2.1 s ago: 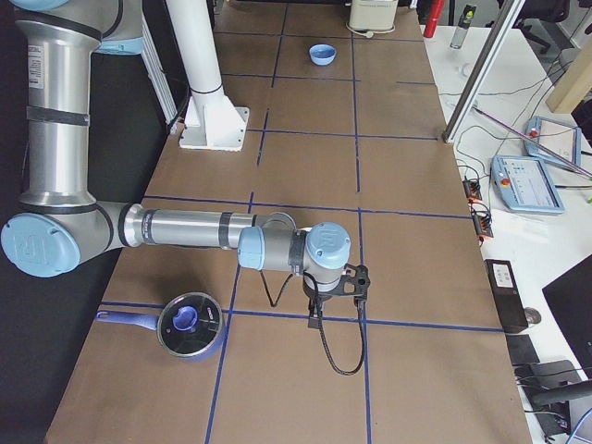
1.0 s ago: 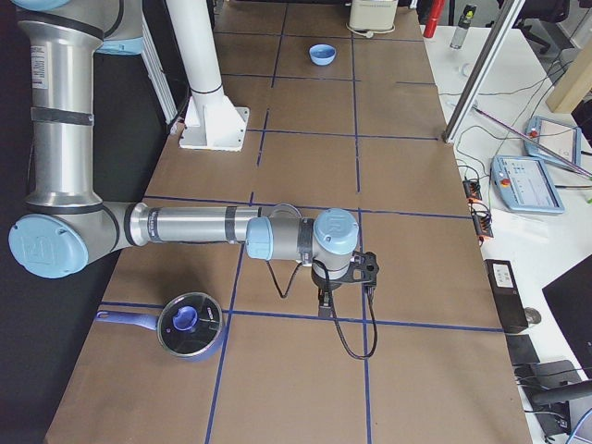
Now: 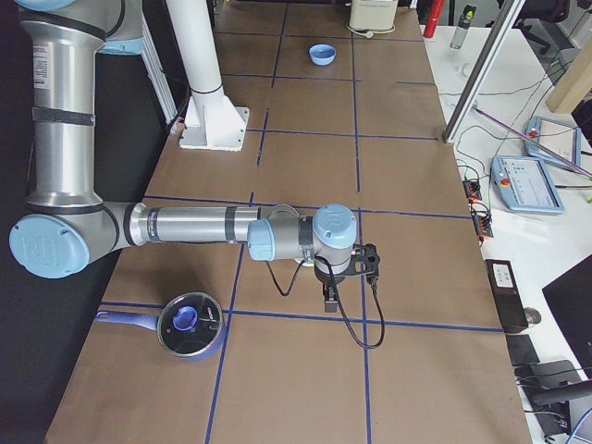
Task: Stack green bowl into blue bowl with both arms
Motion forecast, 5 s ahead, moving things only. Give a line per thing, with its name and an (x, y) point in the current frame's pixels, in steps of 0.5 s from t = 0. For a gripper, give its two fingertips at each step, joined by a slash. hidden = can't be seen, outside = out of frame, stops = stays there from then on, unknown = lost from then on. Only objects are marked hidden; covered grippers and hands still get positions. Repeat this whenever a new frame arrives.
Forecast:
blue bowl: (322, 55) (322, 55) (322, 55) (326, 57) (334, 63) (342, 68) (334, 95) (329, 108) (325, 119) (322, 126) (322, 126)
robot's left gripper: outside/(333, 5) (327, 24)/(327, 30) (319, 42)/(320, 49) (317, 48)/(317, 54) (319, 54)/(319, 54) (335, 63)/(336, 63) (327, 95)/(328, 95) (318, 117)/(318, 117) (317, 120)/(318, 120) (320, 111)/(322, 117) (325, 70)/(325, 81)

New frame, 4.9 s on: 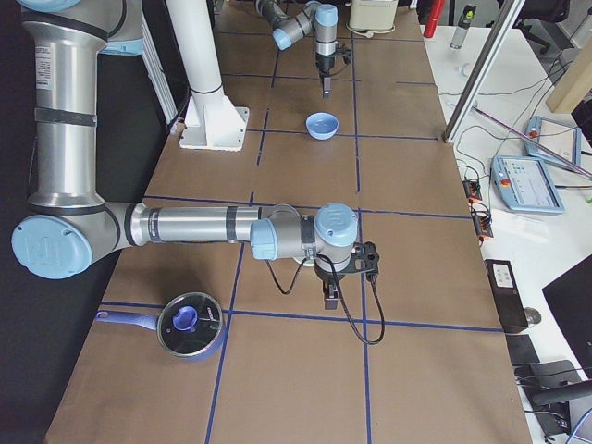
green bowl: (309, 249) (309, 249) (309, 249) (309, 249) (309, 248) (310, 247) (310, 246) hidden hidden (337, 114) (329, 115)
robot's left gripper: (323, 78)/(324, 88) (336, 35)/(333, 45) outside/(327, 4) outside stops
robot's right gripper: (328, 270)/(330, 301) (332, 264)/(334, 295) (333, 256)/(335, 286) (328, 248)/(327, 277) (309, 250)/(308, 277) (304, 258)/(304, 278) (305, 262)/(305, 264) (326, 226)/(326, 227) (340, 166)/(340, 167) (333, 127)/(333, 128) (323, 122)/(323, 124)

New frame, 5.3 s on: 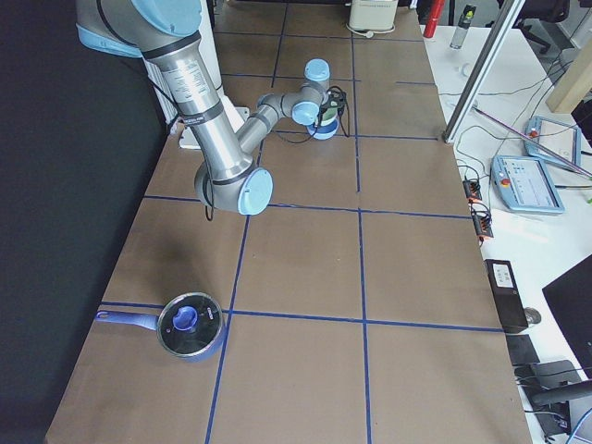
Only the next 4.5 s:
robot's right gripper: (319, 125)/(319, 126) (319, 128)/(319, 129) (320, 127)/(320, 131) (325, 117)/(321, 132) (346, 135)/(346, 153) (365, 187)/(372, 210) (331, 261)/(339, 291) (307, 286)/(312, 317) stops

